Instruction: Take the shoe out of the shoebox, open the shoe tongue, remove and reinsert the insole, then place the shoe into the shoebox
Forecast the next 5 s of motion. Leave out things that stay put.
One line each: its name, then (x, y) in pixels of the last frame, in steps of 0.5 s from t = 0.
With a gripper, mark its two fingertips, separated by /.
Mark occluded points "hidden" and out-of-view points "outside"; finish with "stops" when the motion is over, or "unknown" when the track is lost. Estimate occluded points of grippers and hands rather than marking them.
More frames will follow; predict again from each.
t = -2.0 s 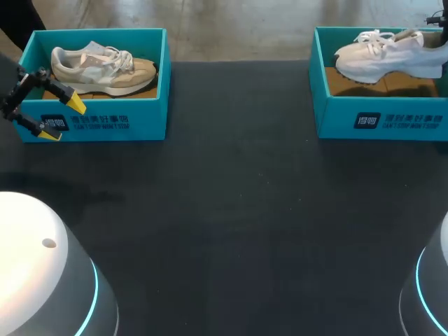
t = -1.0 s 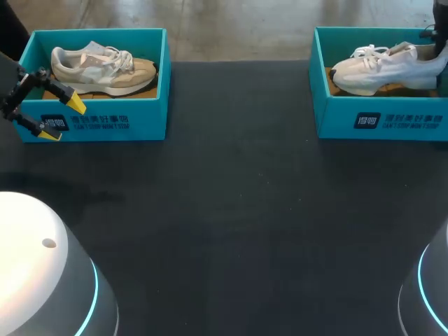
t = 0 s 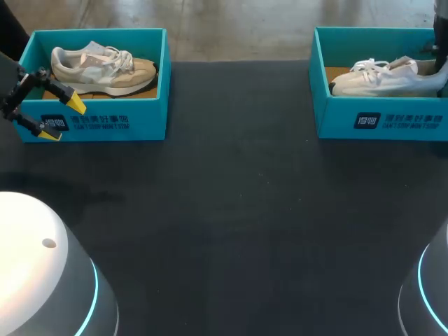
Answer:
beige and white sneaker: (389, 81) (390, 88) (389, 92) (388, 96) (387, 99) stops
robot's right gripper: (443, 78)/outside (444, 88)/outside (441, 93)/(447, 93) (437, 98)/(443, 98) (437, 102)/(443, 101) (436, 101)/(441, 100) (431, 102)/(447, 100) (425, 91)/outside (428, 69)/outside (420, 51)/outside (406, 61)/(446, 63)

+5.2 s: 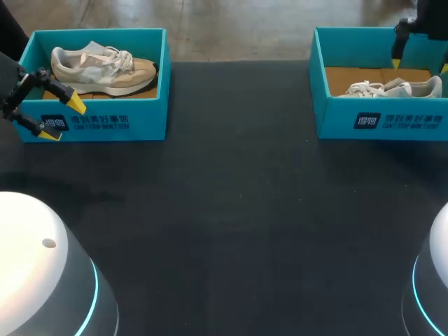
robot's left gripper: (83, 112)/(61, 136) (83, 112)/(61, 136) (80, 102)/(56, 127) (58, 73)/(26, 92) (41, 47)/(3, 58) (28, 31)/outside (29, 28)/outside (29, 27)/outside (31, 30)/outside (43, 34)/(9, 31) (51, 39)/(20, 38)

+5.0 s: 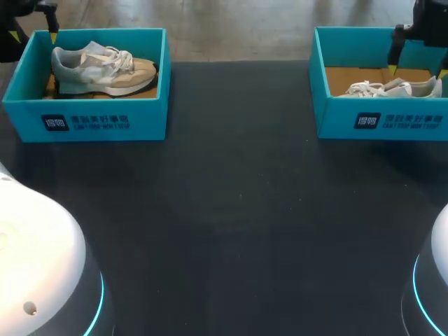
beige and white sneaker: (104, 71) (104, 71) (104, 71) (104, 71) (104, 71) (104, 71) (104, 71) (106, 70) (104, 63) (96, 50) (86, 36)
robot's left gripper: (51, 39)/(20, 38) (51, 46)/(25, 45) (55, 50)/(35, 49) (60, 51)/(42, 50) (67, 53)/(42, 51) (69, 58)/(48, 58) (69, 63)/(50, 63) (62, 65)/(57, 65) (61, 62)/(56, 62) (52, 50)/(47, 50) (37, 34)/(33, 34)

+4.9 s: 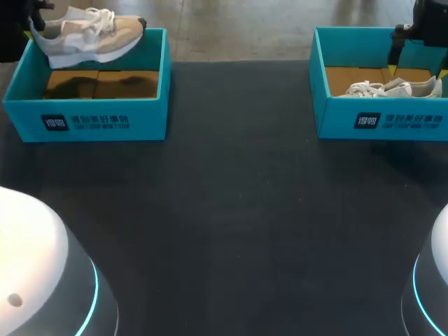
beige and white sneaker: (87, 38) (75, 24) (63, 19) (83, 50) (86, 70) (102, 97) (132, 133) (165, 162) (190, 180) (206, 196) (214, 207)
robot's left gripper: (40, 37)/(35, 37) (21, 17)/(16, 17) (3, 10)/outside (19, 39)/(13, 38) (19, 65)/(12, 64) (28, 80)/(21, 78) (62, 117)/(56, 116) (96, 149)/(90, 148) (124, 164)/(119, 163) (141, 177)/(136, 176) (151, 193)/(146, 191)

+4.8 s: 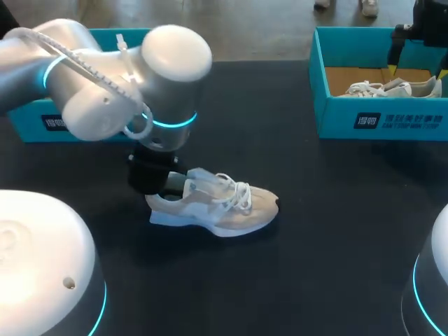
beige and white sneaker: (211, 204) (216, 211) stops
robot's left gripper: (148, 185)/(143, 184) (153, 197)/(148, 195) (157, 198)/(152, 197) (169, 197)/(145, 192) (167, 178)/(126, 174) (147, 158)/(102, 158) (121, 152)/(77, 168) (110, 139)/(73, 168) (93, 152)/(61, 185) (72, 163)/(50, 201) (71, 164)/(50, 202)

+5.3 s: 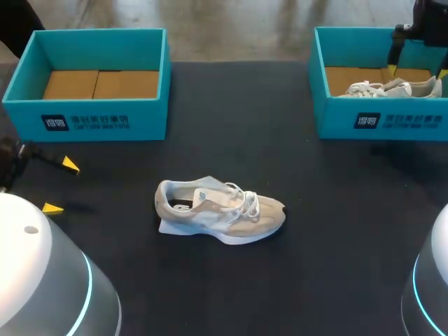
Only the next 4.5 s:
robot's left gripper: (77, 173)/(62, 208) (75, 184)/(61, 214) (79, 185)/(65, 214) (81, 185)/(67, 214) (83, 182)/(71, 212) (108, 179)/(99, 208) (136, 180)/(126, 207) (155, 184)/(145, 211) (166, 190)/(155, 216) (172, 194)/(161, 222)

